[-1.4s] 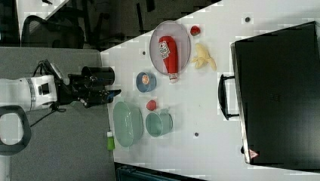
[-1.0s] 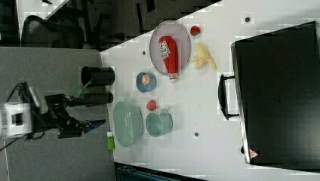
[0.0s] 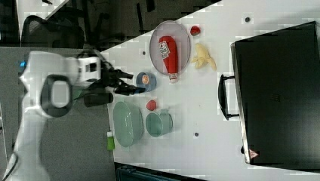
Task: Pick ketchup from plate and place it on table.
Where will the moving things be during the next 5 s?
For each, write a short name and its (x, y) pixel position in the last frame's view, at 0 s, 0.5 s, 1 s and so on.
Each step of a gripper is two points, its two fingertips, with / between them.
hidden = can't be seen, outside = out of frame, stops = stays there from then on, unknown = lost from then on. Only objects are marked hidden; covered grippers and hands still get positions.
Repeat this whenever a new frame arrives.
red ketchup bottle: (169, 57) (168, 56) (168, 55) (167, 55) (166, 56) (164, 57) (161, 64) (157, 76) (154, 88) (185, 108) (193, 108)
black robot gripper: (145, 90)/(133, 77) (155, 79)/(148, 70) (165, 68)/(164, 63) (173, 59)/(177, 57) (170, 60)/(174, 58) (168, 61)/(171, 59) (164, 69)/(168, 68) (159, 84)/(163, 82) (154, 99)/(159, 96) (186, 115)/(190, 115) (187, 113)/(188, 113)

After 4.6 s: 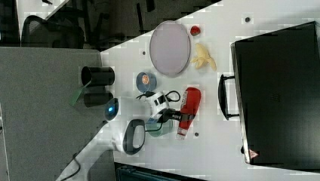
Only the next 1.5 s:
red ketchup bottle: (189, 111) (193, 108) stops
black robot gripper: (190, 116)/(194, 117) (183, 113)/(183, 112) (148, 114)/(142, 106) (114, 115)/(100, 101)

